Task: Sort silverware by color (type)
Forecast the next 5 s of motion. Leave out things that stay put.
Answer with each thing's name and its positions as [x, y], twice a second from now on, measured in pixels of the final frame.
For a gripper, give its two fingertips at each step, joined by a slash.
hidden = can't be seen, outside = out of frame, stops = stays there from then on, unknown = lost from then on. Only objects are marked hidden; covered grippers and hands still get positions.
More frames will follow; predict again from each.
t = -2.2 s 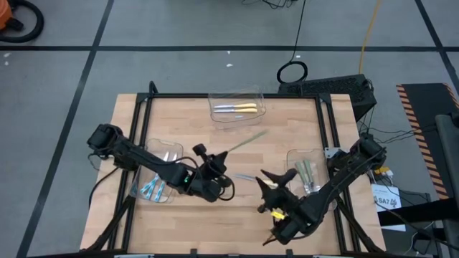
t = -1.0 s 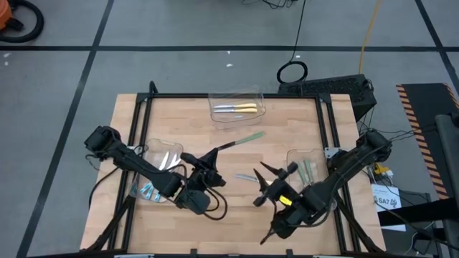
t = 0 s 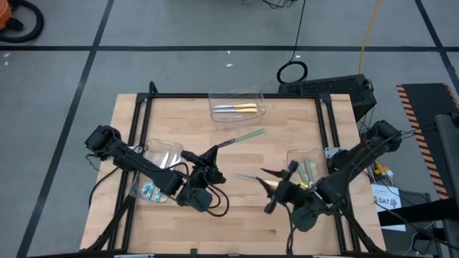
green-handled knife: [240, 139] [240, 139] [241, 139] [240, 139] [241, 139] [241, 141] [242, 145] [245, 148] [261, 151] [277, 163] [301, 174]
robot's left gripper: [217, 145]/[217, 145] [217, 145]/[217, 145] [217, 146]/[218, 146] [217, 145]/[217, 146] [217, 145]/[217, 145] [217, 146]/[217, 146] [218, 148]/[218, 148] [220, 150]/[224, 155] [216, 156]/[220, 166] stops
robot's right gripper: [256, 176]/[260, 169] [246, 195]/[247, 188] [245, 175]/[247, 171] [243, 154]/[243, 151] [244, 147]/[244, 144] [249, 142]/[248, 139] [249, 138]/[249, 137] [253, 141]/[252, 140] [272, 141]/[272, 140] [289, 153]/[288, 153] [304, 169]/[303, 168]

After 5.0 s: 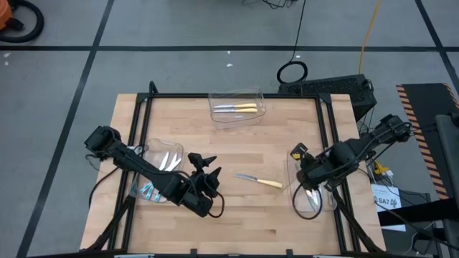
green-handled knife: [301, 174] [308, 173] [310, 172] [310, 173] [308, 175] [305, 185] stops
robot's left gripper: [217, 156]/[221, 167] [217, 156]/[221, 167] [217, 156]/[221, 167] [217, 157]/[221, 167] [217, 157]/[221, 167] [221, 159]/[225, 170] [228, 161]/[230, 173] [234, 165]/[235, 178] [241, 171]/[240, 183] [237, 172]/[236, 183] [236, 174]/[235, 185]
robot's right gripper: [304, 169]/[303, 168] [316, 164]/[315, 163] [317, 162]/[316, 161] [322, 161]/[321, 160] [324, 164]/[320, 160] [313, 164]/[311, 158] [276, 182]/[276, 177] [264, 188]/[265, 183] [262, 186]/[263, 181] [267, 184]/[269, 176] [270, 188]/[271, 180]

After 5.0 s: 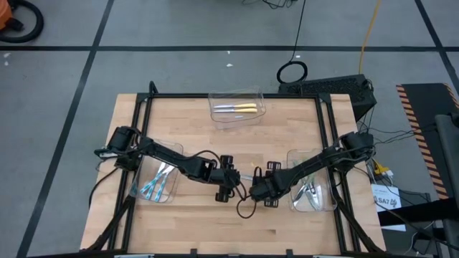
yellow-handled knife: [259, 181] [258, 183] [257, 182] [254, 177] [247, 161] [243, 150] [243, 147] [244, 144] [244, 142] [246, 144] [248, 145]
robot's left gripper: [236, 174]/[235, 185] [235, 174]/[234, 185] [229, 171]/[228, 183] [220, 172]/[220, 184] [215, 168]/[215, 180] [201, 146]/[204, 158] [201, 141]/[203, 153] [201, 142]/[203, 153] [202, 142]/[204, 153] [205, 141]/[207, 153] [204, 139]/[207, 151]
robot's right gripper: [270, 188]/[271, 180] [269, 184]/[269, 182] [269, 182]/[269, 179] [267, 176]/[267, 174] [258, 162]/[258, 160] [256, 134]/[255, 132] [250, 129]/[250, 129] [258, 143]/[258, 140] [257, 141]/[257, 134] [260, 142]/[260, 138] [258, 145]/[258, 143]

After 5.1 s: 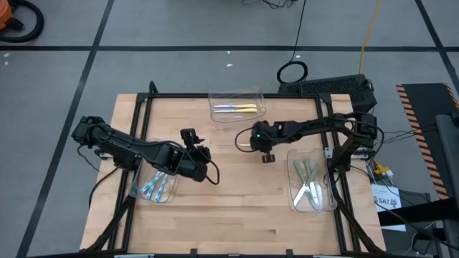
yellow-handled knife: [248, 145] [246, 138] [244, 121] [246, 107] [245, 106] [243, 105] [240, 104] [237, 104] stops
robot's left gripper: [204, 139]/[207, 151] [208, 142]/[209, 153] [193, 136]/[195, 144] [198, 133]/[200, 141] [199, 131]/[201, 139] [198, 132]/[200, 140] [198, 132]/[200, 140] [198, 132]/[200, 140] [198, 133]/[200, 141] [204, 146]/[205, 154] [195, 154]/[195, 156]
robot's right gripper: [256, 145]/[256, 144] [251, 145]/[251, 143] [248, 118]/[248, 116] [250, 100]/[250, 98] [248, 104]/[248, 102] [253, 106]/[253, 103] [252, 106]/[252, 103] [250, 108]/[251, 101] [251, 130]/[251, 122] [262, 152]/[261, 150] [270, 161]/[270, 161]

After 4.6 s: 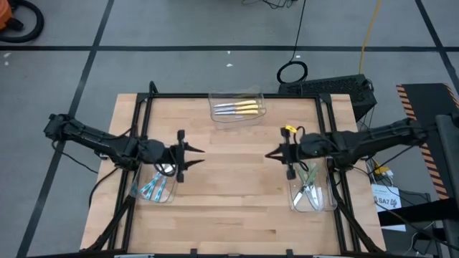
robot's left gripper: [205, 151]/[205, 159] [192, 154]/[192, 155] [181, 149]/[181, 150] [184, 152]/[184, 153] [185, 152]/[185, 153] [185, 151]/[185, 152] [185, 149]/[185, 150] [178, 146]/[178, 147] stops
robot's right gripper: [264, 156]/[264, 155] [271, 162]/[271, 162] [276, 165]/[276, 164] [277, 165]/[277, 165] [276, 164]/[276, 164] [277, 159]/[277, 159] [279, 156]/[279, 156] [284, 156]/[284, 156] [285, 155]/[285, 154] stops

